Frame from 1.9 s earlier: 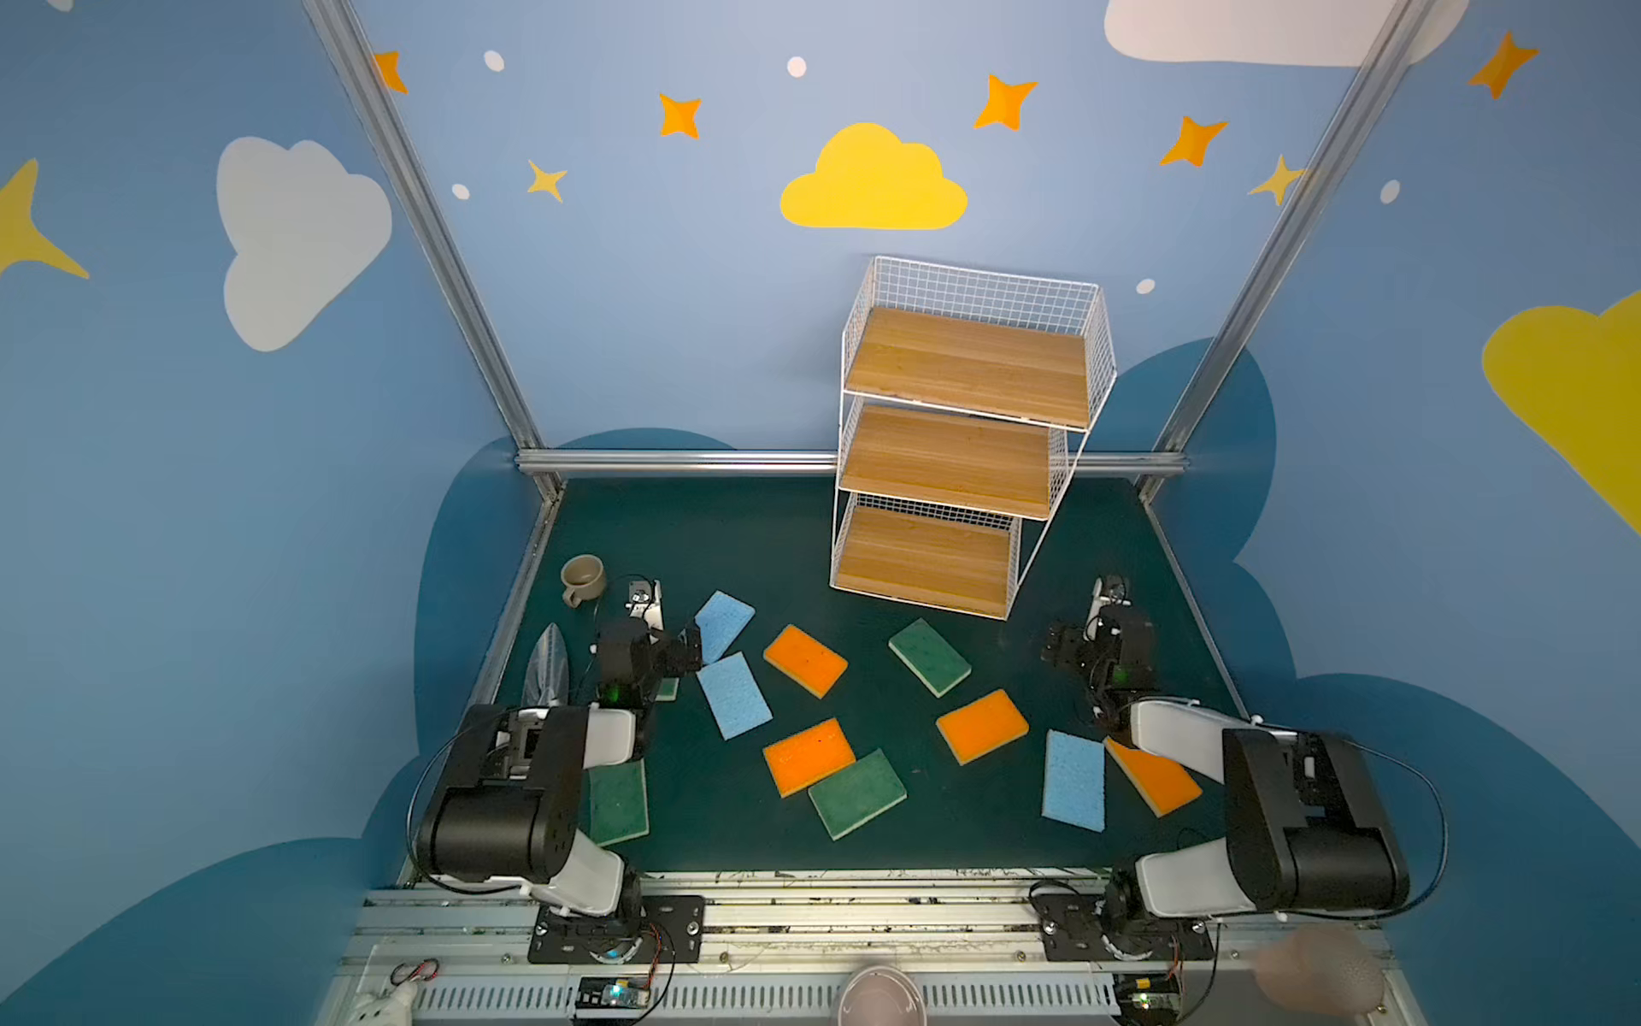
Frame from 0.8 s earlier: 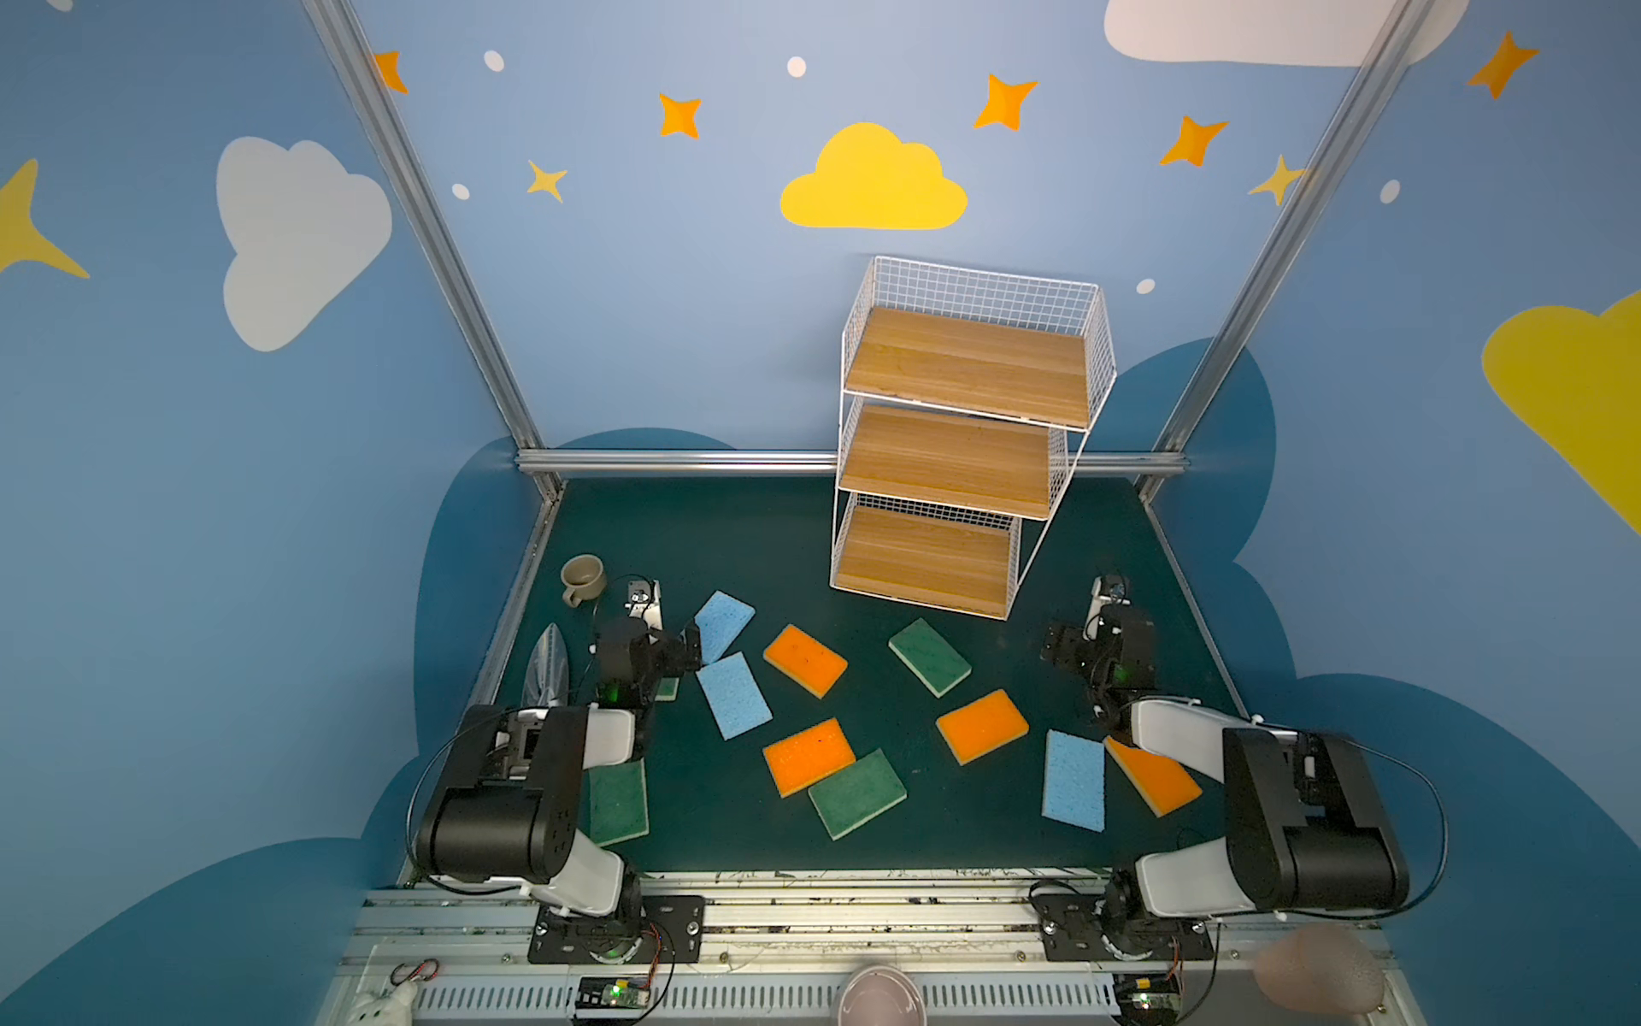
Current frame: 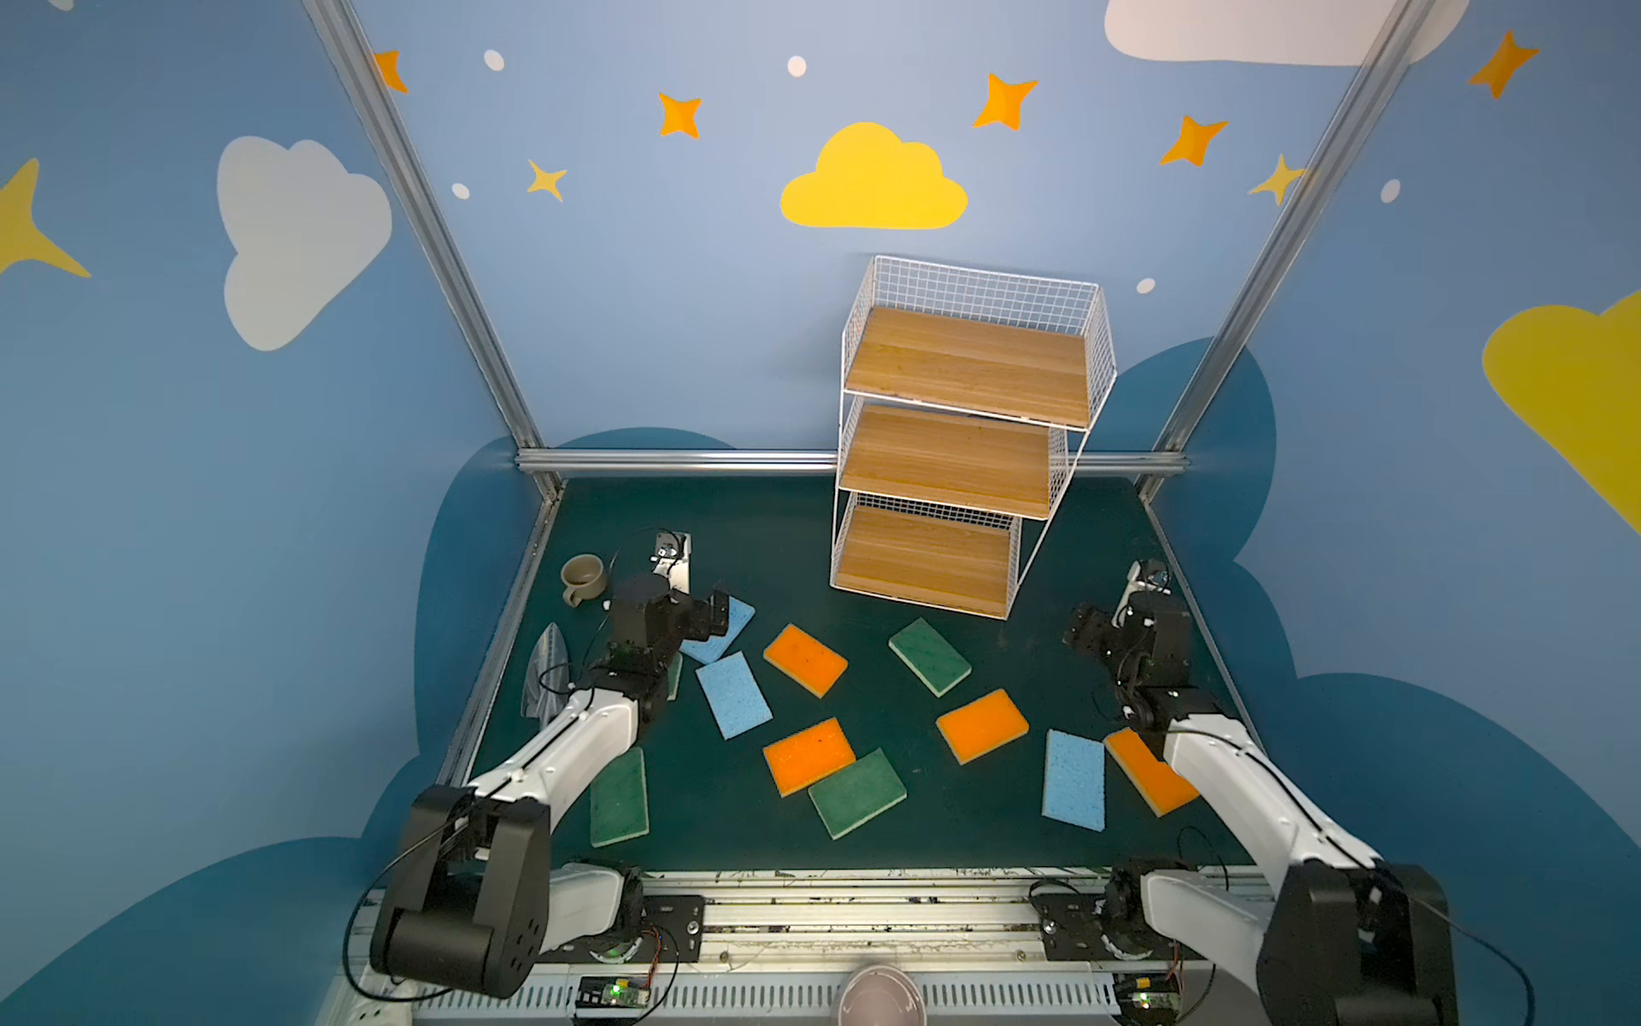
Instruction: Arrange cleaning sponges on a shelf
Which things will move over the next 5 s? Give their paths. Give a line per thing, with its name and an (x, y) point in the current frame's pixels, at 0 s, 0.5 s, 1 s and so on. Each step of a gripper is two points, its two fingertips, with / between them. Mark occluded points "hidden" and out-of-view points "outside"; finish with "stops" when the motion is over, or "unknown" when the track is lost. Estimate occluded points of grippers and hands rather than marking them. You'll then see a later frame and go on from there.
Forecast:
green sponge: (856, 795) (856, 795) (856, 795) (854, 797) (851, 799) (849, 800) (849, 800) (849, 800) (849, 800) (846, 800) (855, 755)
left gripper: (726, 598)/(723, 631) (757, 649)/(754, 685) (789, 700)/(786, 738) (787, 713)/(785, 752) (778, 716)/(777, 755) (776, 710)/(776, 748) (788, 696)/(787, 734) (787, 700)/(787, 736) (772, 695)/(774, 731) (769, 698)/(772, 736) (793, 687)/(795, 716)
right gripper: (1079, 610)/(1072, 641) (1019, 665)/(1019, 700) (958, 720)/(967, 758) (923, 736)/(932, 770) (894, 743)/(903, 771) (885, 736)/(893, 763) (894, 724)/(902, 752) (877, 744)/(885, 769) (869, 759)/(874, 782) (874, 767)/(877, 777) (884, 726)/(886, 736)

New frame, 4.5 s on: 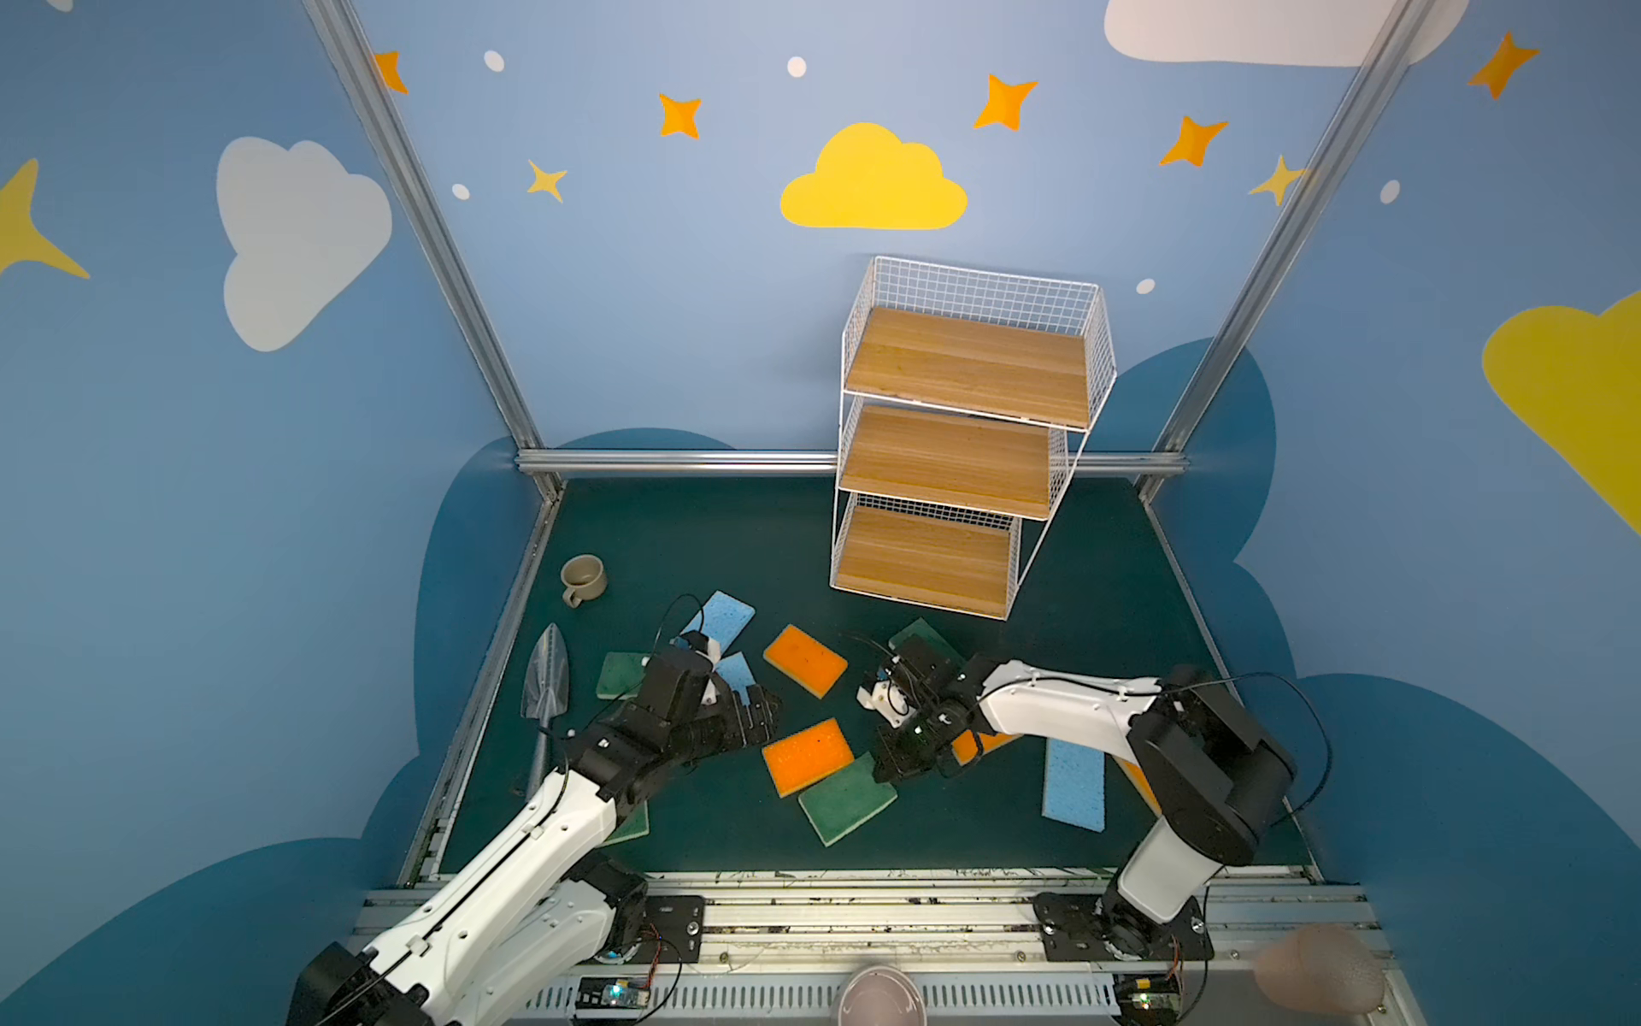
green sponge: (846, 800) (855, 755) (863, 710) (872, 664) (864, 659) (867, 614) (878, 502) (882, 477) (877, 475) (875, 457) (872, 456)
orange sponge: (808, 757) (811, 744) (814, 731) (818, 718) stops
left gripper: (769, 698)/(772, 736) (793, 687)/(795, 716) (817, 677)/(818, 697) (841, 667)/(841, 677) (835, 663)/(835, 673) (842, 626)/(844, 636) (853, 522)/(856, 533) (862, 498)/(864, 508) (862, 495)/(864, 505) (864, 480)/(866, 490) (864, 477)/(867, 487)
right gripper: (874, 767)/(877, 777) (884, 726)/(886, 736) (893, 685)/(896, 695) (903, 644)/(905, 654) (905, 630)/(907, 654) (953, 638)/(956, 669) (997, 637)/(998, 672) stops

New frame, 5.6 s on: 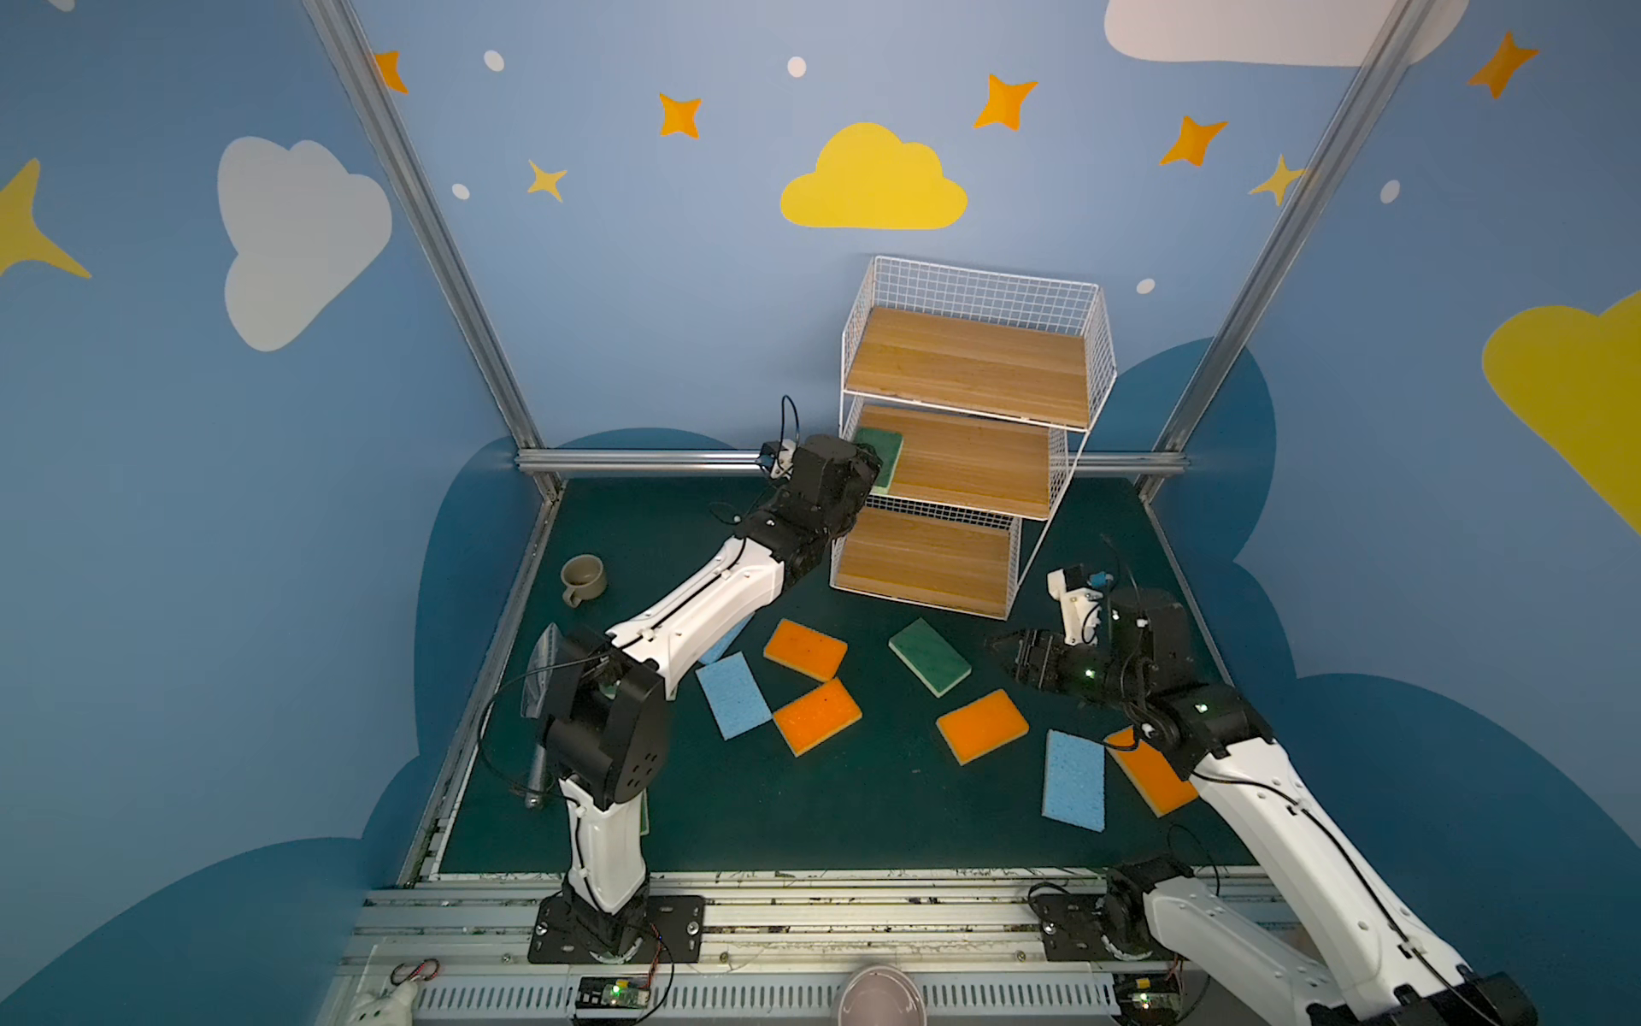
orange sponge: (818, 718) (818, 718) (818, 718) (818, 717) (821, 713) (824, 708) (826, 707) (829, 709) (835, 699) (849, 642) (882, 602)
left gripper: (872, 454)/(869, 490) (861, 487)/(864, 519) (817, 586)/(820, 620) (778, 696)/(780, 729) (783, 703)/(784, 731) (789, 709)/(788, 732) (794, 715)/(792, 732) (798, 716)/(798, 726) (800, 704)/(802, 712) (820, 654)/(820, 664) (861, 615)/(863, 623)
right gripper: (1000, 639)/(1002, 672) (963, 662)/(970, 692) (901, 670)/(907, 699) (847, 675)/(854, 700) (851, 678)/(856, 697) (854, 681)/(858, 694) (857, 684)/(860, 694) (859, 685)/(861, 697) (857, 671)/(857, 693) (927, 661)/(930, 688) (985, 681)/(992, 716)

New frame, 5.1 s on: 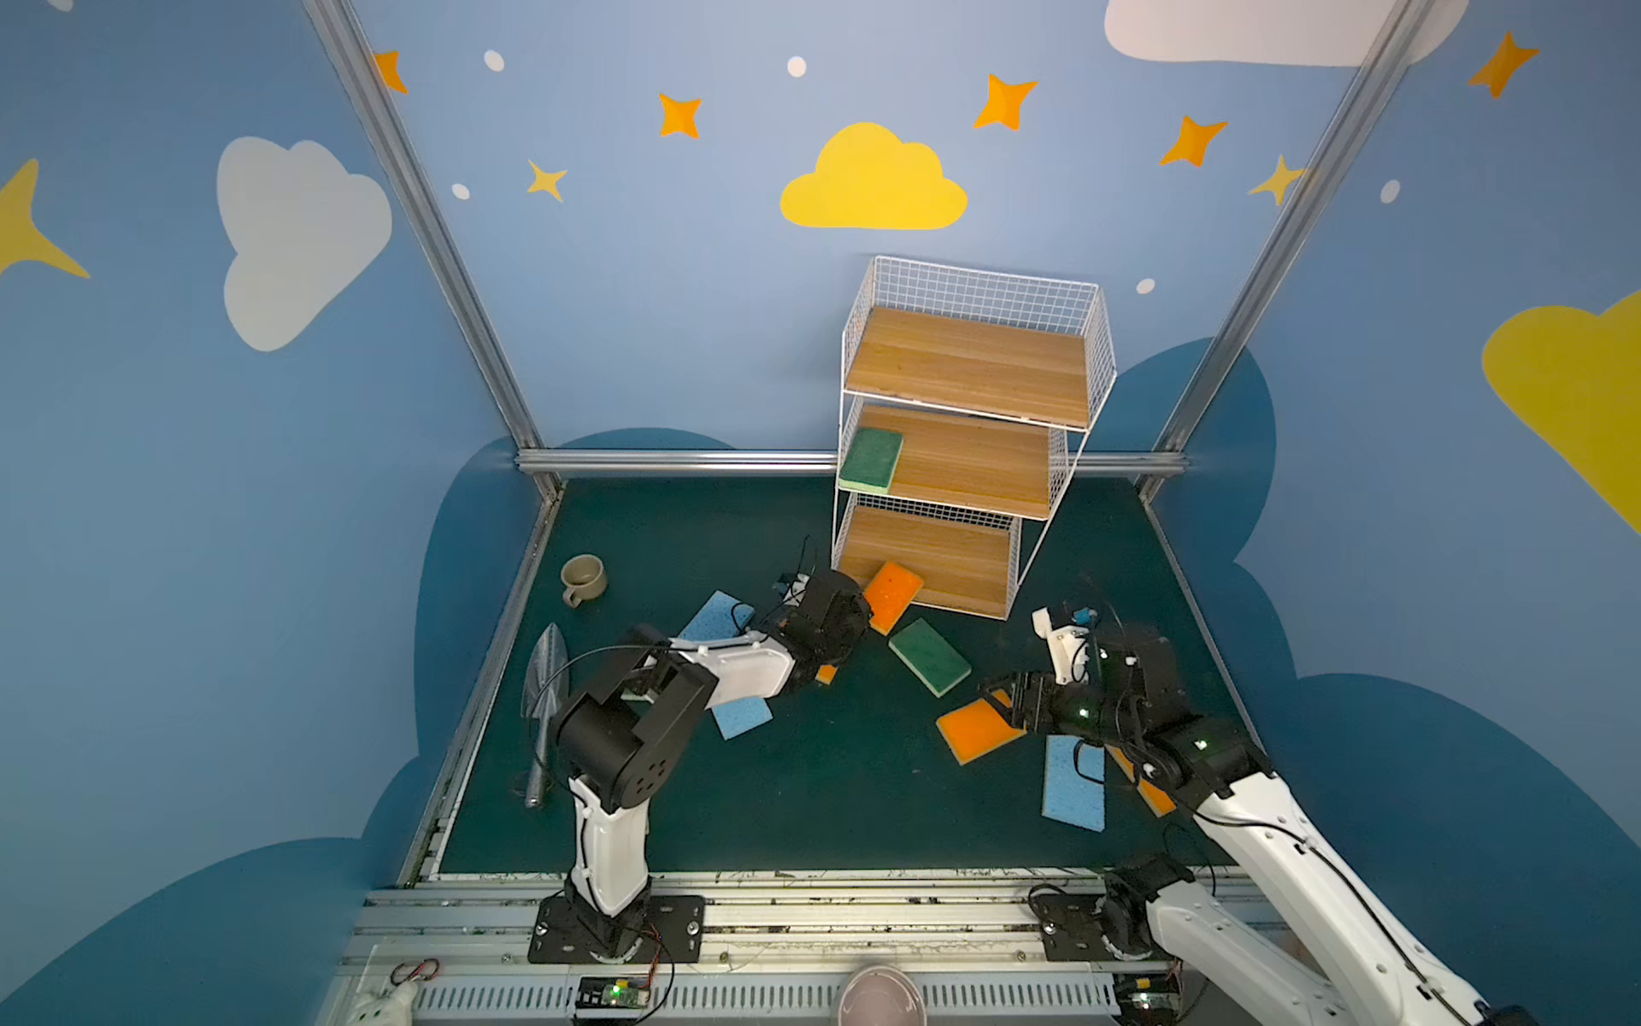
orange sponge: (887, 598) (880, 564) (873, 557) stops
left gripper: (867, 610)/(869, 618) (874, 574)/(876, 582) (871, 566)/(875, 574) (867, 560)/(872, 567) (868, 554)/(877, 570) (868, 551)/(881, 574) (853, 569)/(868, 593) (814, 591)/(825, 624) (781, 656)/(785, 690) (762, 672)/(766, 705) (757, 672)/(762, 705)
right gripper: (992, 685)/(1000, 721) (988, 685)/(1000, 721) (987, 685)/(1000, 721) (987, 685)/(1000, 721) (987, 685)/(1000, 721) (987, 686)/(999, 721) (977, 688)/(987, 722) (923, 674)/(930, 706) (863, 647)/(871, 673) (835, 650)/(842, 670) (834, 653)/(837, 665)

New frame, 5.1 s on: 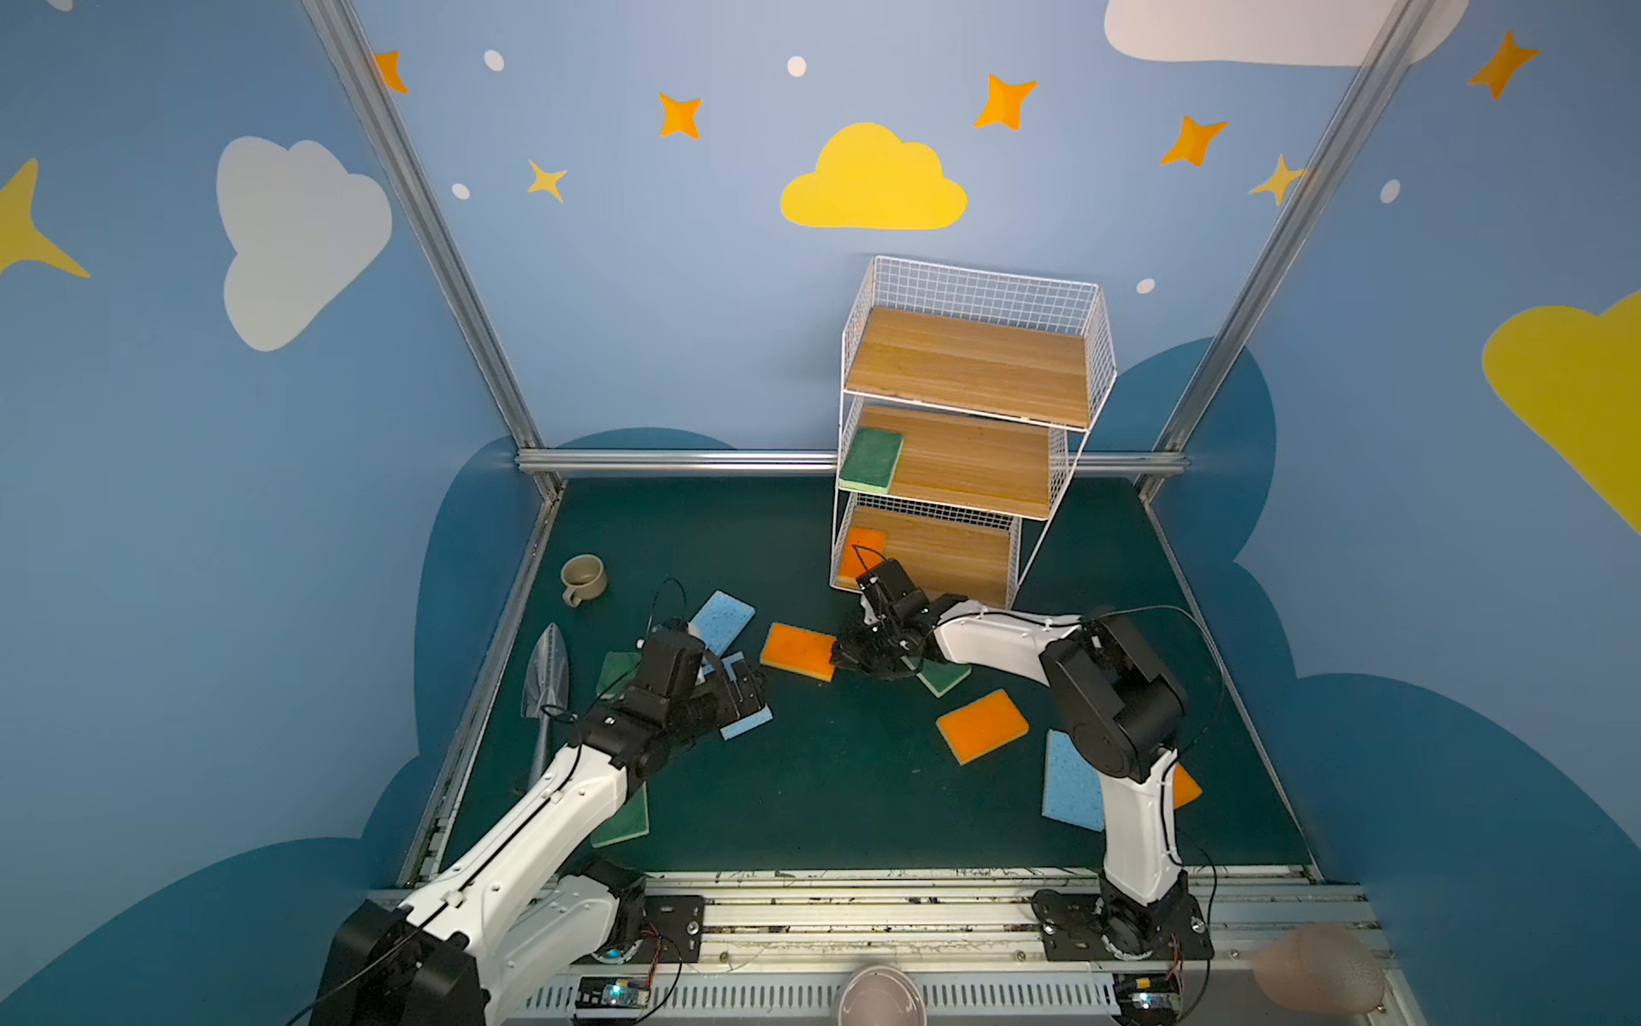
orange sponge: (800, 652) (829, 652) (858, 674) (874, 684) (877, 682) (887, 680) (893, 644) (907, 597) (919, 560) stops
left gripper: (756, 672)/(762, 705) (776, 667)/(778, 701) (811, 667)/(812, 699) (833, 670)/(833, 694) (841, 677)/(841, 687) (851, 677)/(851, 685) (862, 652)/(864, 659) (889, 613)/(891, 621) (916, 575)/(920, 582) (924, 566)/(932, 578) (926, 557)/(944, 579)
right gripper: (833, 654)/(836, 664) (867, 644)/(869, 655) (897, 664)/(899, 675) (912, 675)/(915, 685) (915, 675)/(918, 685) (908, 664)/(918, 687) (979, 665)/(985, 699) (1031, 680)/(1036, 716) stops

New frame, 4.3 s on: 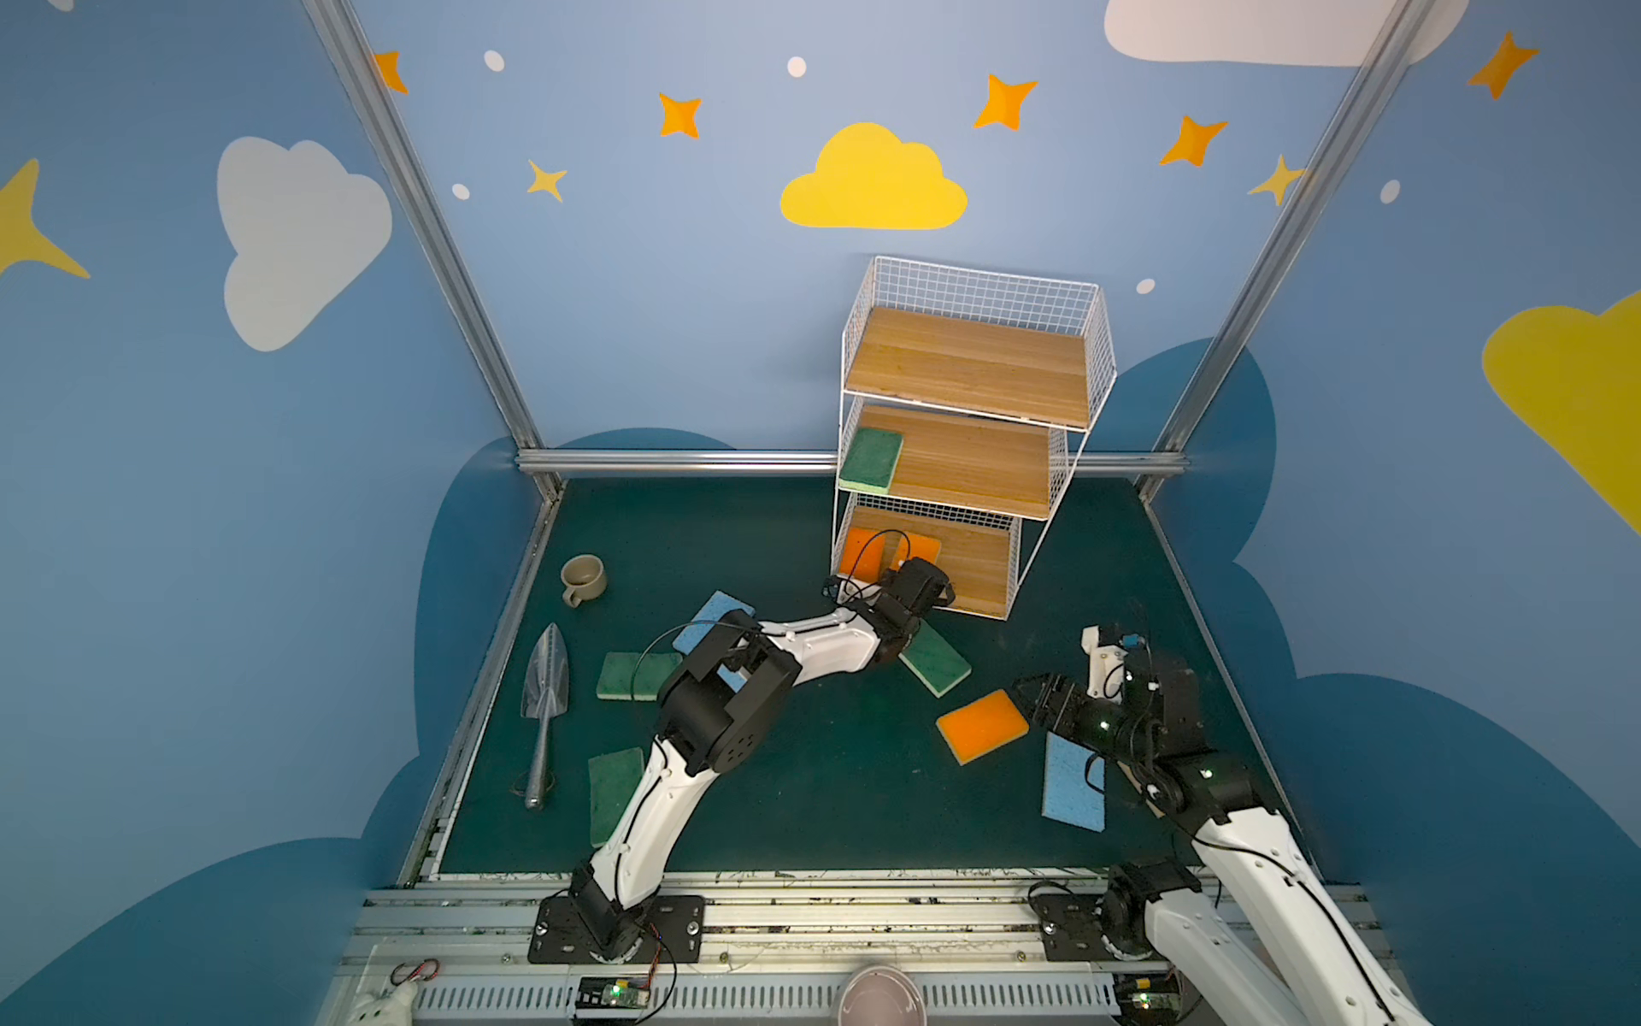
left gripper: (923, 569)/(928, 577) (926, 560)/(940, 578) (928, 551)/(951, 580) (939, 547)/(960, 575) (946, 551)/(967, 580) (936, 557)/(956, 585) (928, 554)/(949, 582) (923, 565)/(941, 593) (903, 591)/(921, 621) (867, 618)/(883, 653) (859, 664)/(868, 700)

